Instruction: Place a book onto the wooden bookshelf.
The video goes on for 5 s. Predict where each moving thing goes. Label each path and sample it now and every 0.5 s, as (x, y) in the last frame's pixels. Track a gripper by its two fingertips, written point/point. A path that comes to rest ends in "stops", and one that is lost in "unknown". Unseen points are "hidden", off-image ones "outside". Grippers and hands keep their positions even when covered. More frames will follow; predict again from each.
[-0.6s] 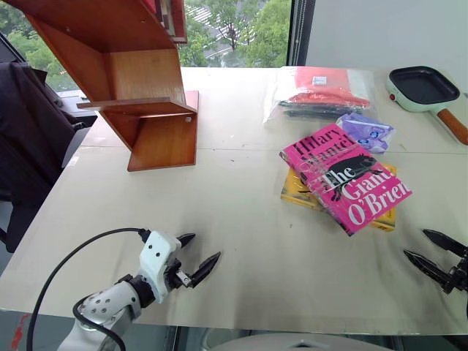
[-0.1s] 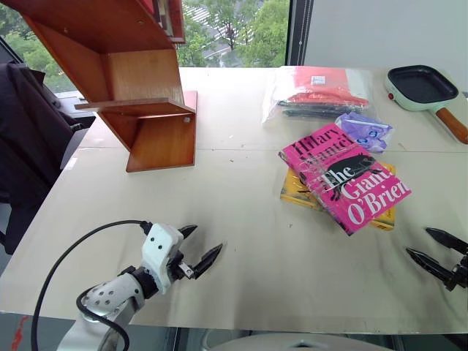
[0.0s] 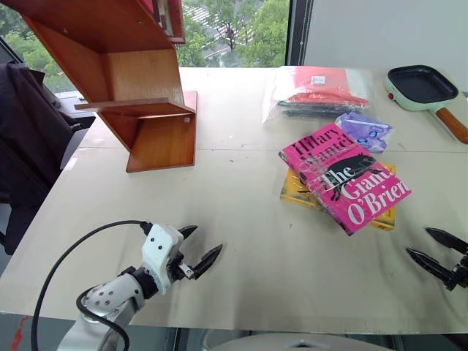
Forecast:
pink hardcover book: (344, 175) (341, 174) (339, 173) (339, 173) (334, 172) (327, 174) (308, 180) (297, 183) stops
left gripper: (197, 226)/(223, 244) (204, 196)/(226, 221) (211, 167)/(230, 198) (216, 173)/(233, 207) (216, 175)/(233, 211) (215, 179)/(233, 214) (216, 180)/(233, 214) (215, 182)/(233, 215) (214, 184)/(232, 213) (218, 179)/(234, 189) (256, 162)/(261, 161)
right gripper: (425, 228)/(406, 248) (431, 190)/(408, 206) (437, 153)/(410, 165) (404, 144)/(381, 159) (386, 153)/(383, 156) (368, 163)/(366, 166) (346, 171)/(344, 174) (333, 174)/(332, 177) (335, 172)/(333, 176) (365, 166)/(363, 176) (374, 183)/(368, 218)

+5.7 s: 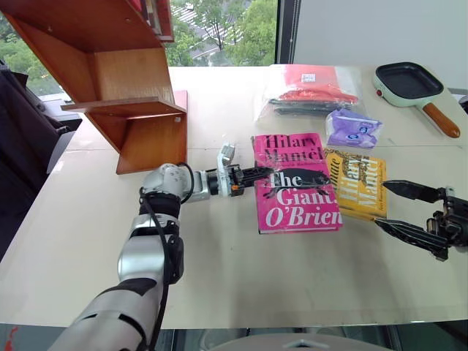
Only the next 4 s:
pink hardcover book: (295, 181) (276, 98) (217, 31) (157, 46) (105, 75) (103, 84) (103, 87) (108, 87) (117, 89)
left gripper: (269, 176)/(274, 170) (250, 109)/(255, 104) (181, 26)/(179, 41) (130, 36)/(127, 56) (91, 67)/(89, 85) (85, 74)/(85, 93) (67, 70)/(89, 101) (101, 107)/(145, 145) (189, 201)/(215, 223)
right gripper: (382, 184)/(374, 220) (380, 162)/(372, 196) (367, 119)/(369, 148) (351, 105)/(359, 131) (338, 99)/(350, 124) (339, 95)/(345, 119) (340, 96)/(341, 118) (343, 118)/(340, 142) (353, 161)/(343, 185)

